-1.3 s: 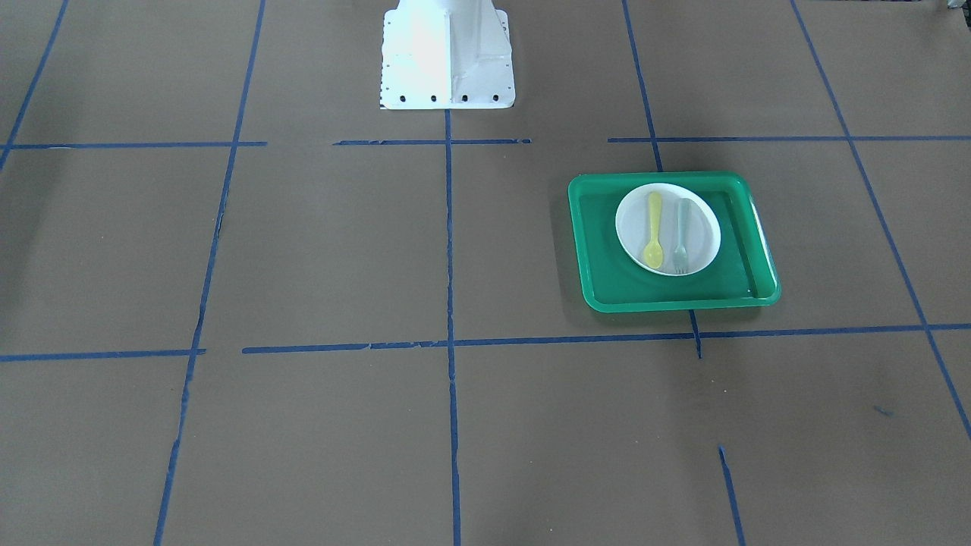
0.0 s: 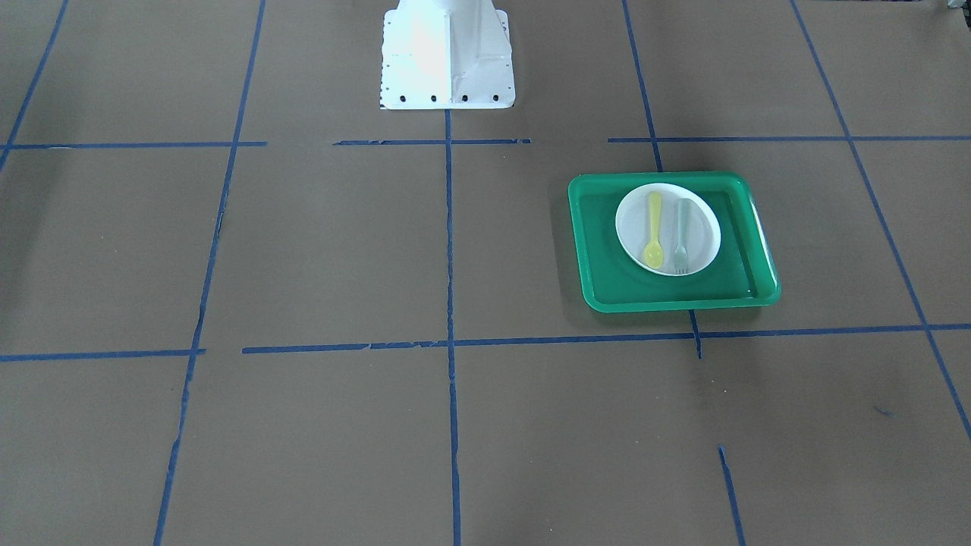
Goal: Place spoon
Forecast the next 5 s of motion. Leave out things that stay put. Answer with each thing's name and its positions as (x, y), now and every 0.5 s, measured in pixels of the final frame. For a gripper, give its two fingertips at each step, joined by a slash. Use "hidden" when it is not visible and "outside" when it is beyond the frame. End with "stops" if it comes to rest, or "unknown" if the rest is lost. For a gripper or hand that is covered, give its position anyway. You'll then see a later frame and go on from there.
robot's left gripper: outside outside (924, 253)/(864, 241) (778, 245)/(722, 234) (713, 234)/(664, 224) (686, 233)/(644, 224) (669, 234)/(630, 225) (668, 235)/(632, 228) (655, 233)/(647, 231) (656, 232)/(648, 230) (646, 225)/(642, 225)

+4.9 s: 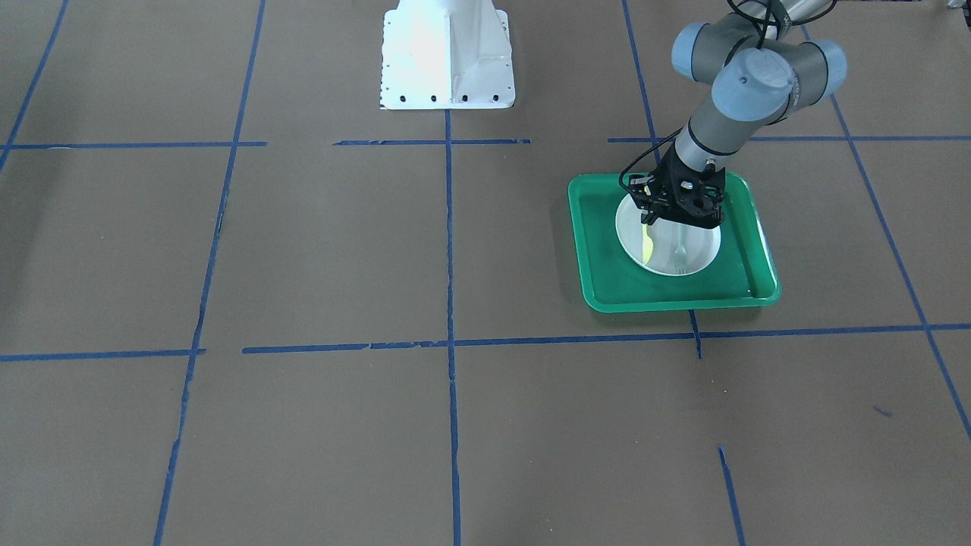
yellow plastic spoon: (646, 228) (636, 236) (625, 245) (616, 252) stops
robot's left gripper: (646, 225)/(643, 225) (626, 231)/(623, 231) (611, 244)/(608, 244) (612, 245)/(600, 244) (653, 253)/(621, 252) (824, 268)/(788, 266) outside outside outside stops

